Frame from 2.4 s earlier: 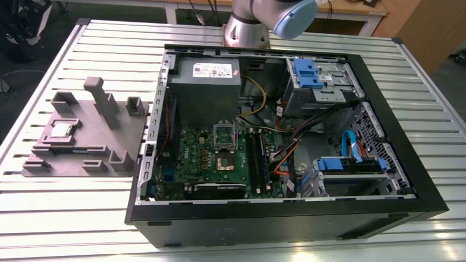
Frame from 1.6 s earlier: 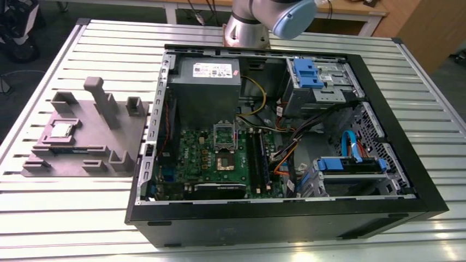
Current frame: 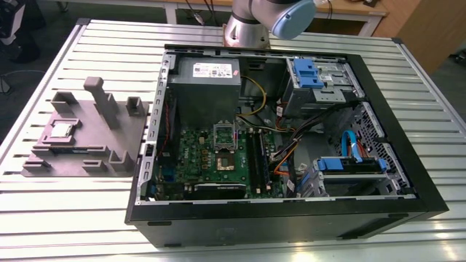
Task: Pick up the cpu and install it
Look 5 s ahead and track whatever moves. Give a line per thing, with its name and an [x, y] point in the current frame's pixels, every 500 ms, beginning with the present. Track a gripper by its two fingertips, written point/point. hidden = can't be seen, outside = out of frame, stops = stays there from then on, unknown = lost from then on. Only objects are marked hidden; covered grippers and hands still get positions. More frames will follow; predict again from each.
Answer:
gripper: [19, 64]/[19, 64] [19, 64]/[19, 64] [19, 64]/[19, 64] [22, 64]/[16, 64] [28, 64]/[10, 64] [33, 63]/[2, 62] [35, 63]/outside [35, 63]/outside [36, 64]/outside [38, 66]/[1, 64] [40, 69]/[4, 67]

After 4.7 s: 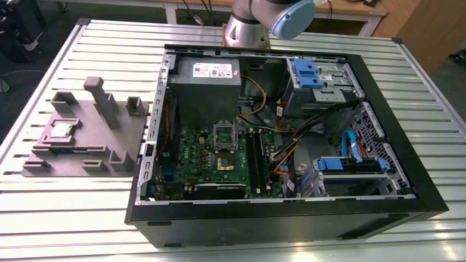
gripper: [40, 68]/[3, 67] [40, 69]/[4, 67] [40, 70]/[4, 68] [41, 71]/[5, 69] [41, 72]/[6, 71] [42, 74]/[6, 73] [42, 75]/[6, 74] stops

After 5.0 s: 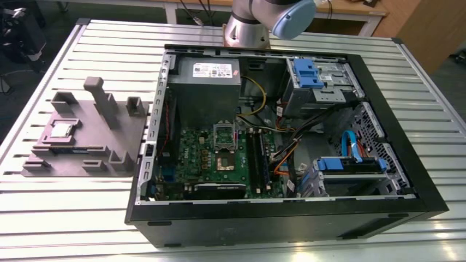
gripper: [43, 78]/[7, 77] [43, 78]/[7, 77] [45, 80]/[9, 79] [49, 85]/[14, 84] [49, 86]/[14, 85] stops

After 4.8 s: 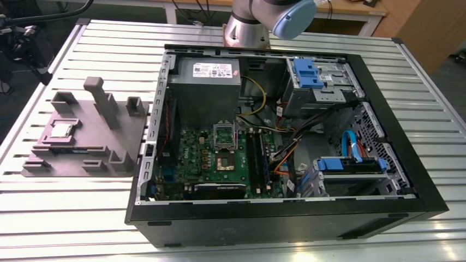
gripper: [51, 89]/[17, 88] [51, 89]/[17, 88] [52, 90]/[17, 89] [54, 93]/[21, 92] [55, 93]/[21, 93] [56, 95]/[22, 94] [57, 97]/[24, 96] [60, 100]/[27, 99] [62, 103]/[30, 102] [63, 105]/[32, 105] [64, 106]/[32, 106]

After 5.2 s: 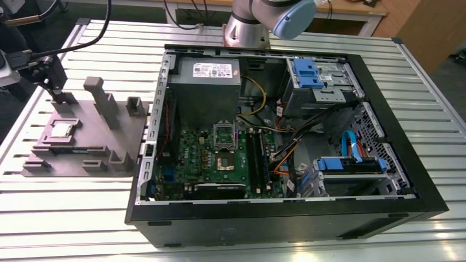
gripper: [64, 107]/[33, 107] [65, 109]/[34, 109] [65, 109]/[34, 109] [65, 109]/[34, 109] [66, 110]/[34, 110] [68, 113]/[37, 113] [70, 116]/[39, 116] [72, 118]/[42, 118] [72, 119]/[42, 119] stops

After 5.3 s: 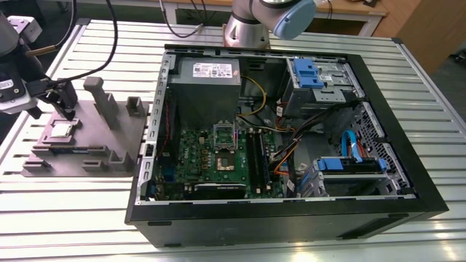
gripper: [75, 123]/[46, 123] [77, 126]/[48, 125] [78, 127]/[49, 126] [78, 128]/[49, 128] [79, 130]/[51, 130] [79, 132]/[51, 131] [79, 133]/[51, 132] [79, 134]/[52, 133] stops

